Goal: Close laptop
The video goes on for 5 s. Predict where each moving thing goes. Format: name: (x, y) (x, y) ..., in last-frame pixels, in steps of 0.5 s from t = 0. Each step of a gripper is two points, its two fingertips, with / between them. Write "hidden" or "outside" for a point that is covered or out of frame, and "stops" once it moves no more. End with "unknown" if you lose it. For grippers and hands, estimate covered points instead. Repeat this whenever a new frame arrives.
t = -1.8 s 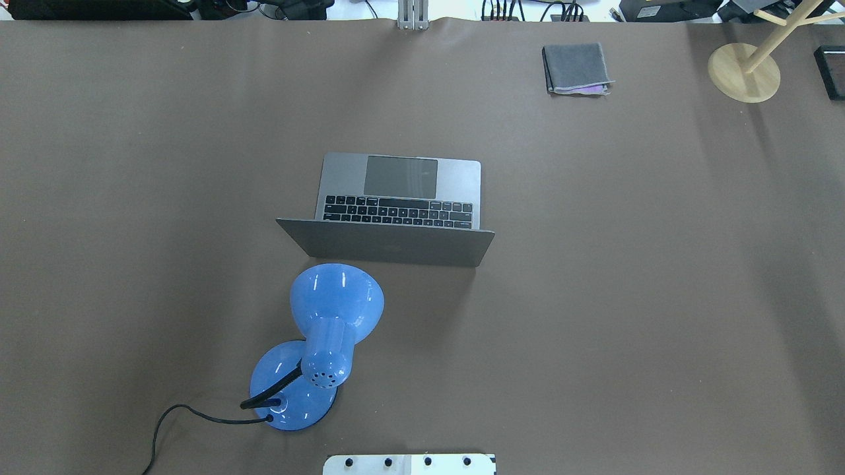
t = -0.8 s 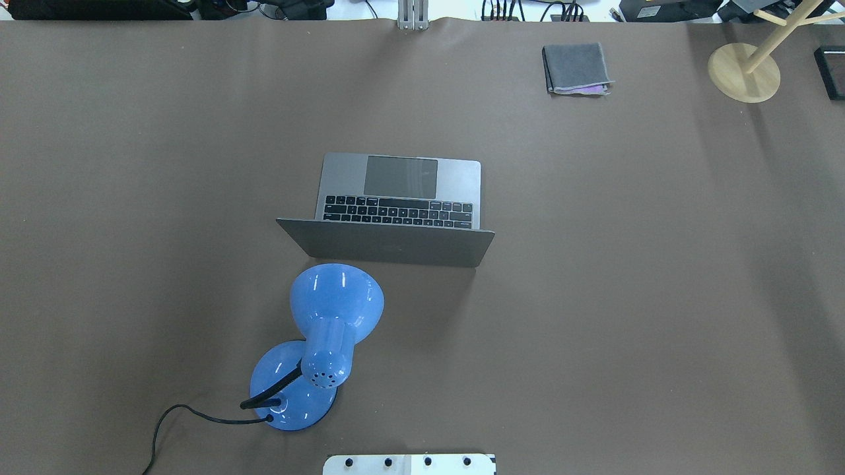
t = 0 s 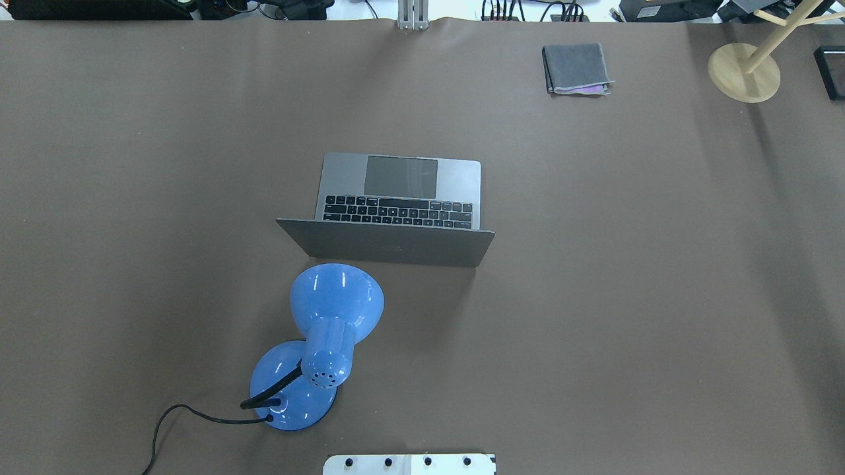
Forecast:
robot's left gripper: outside outside (10, 143)/(41, 167) (120, 201)/(146, 215) (207, 250)/(227, 260) (272, 276)/(272, 276) (290, 275)/(290, 275) (293, 273)/(293, 273) (295, 267)/(295, 267) (301, 241)/(301, 241) (299, 205)/(299, 205)
robot's right gripper: outside outside (804, 223)/(840, 218) (710, 257)/(739, 259) (661, 302)/(662, 302) (587, 298)/(587, 298) (515, 276)/(515, 276) (482, 284)/(482, 284) (470, 262)/(470, 262) (477, 241)/(477, 241) (473, 218)/(473, 218)

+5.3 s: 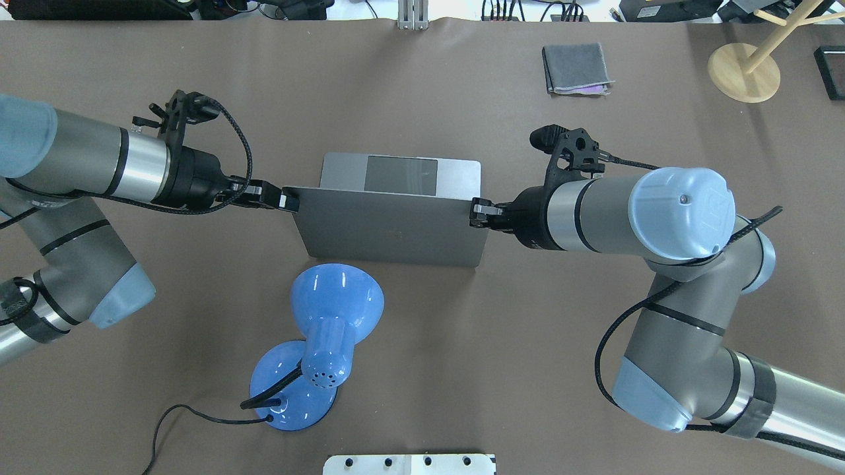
robot's left gripper: (304, 191)/(304, 191) (316, 167)/(316, 167) (312, 160)/(312, 160) (317, 172)/(317, 172) (297, 155)/(297, 155) (292, 136)/(292, 136) (245, 127)/(265, 128) (87, 79)/(132, 95) outside outside outside
robot's right gripper: (472, 200)/(472, 200) (471, 173)/(471, 173) (476, 176)/(476, 176) (477, 186)/(477, 186) (475, 187)/(475, 187) (478, 183)/(479, 183) (520, 158)/(533, 161) (619, 136)/(664, 137) (799, 153)/outside outside outside

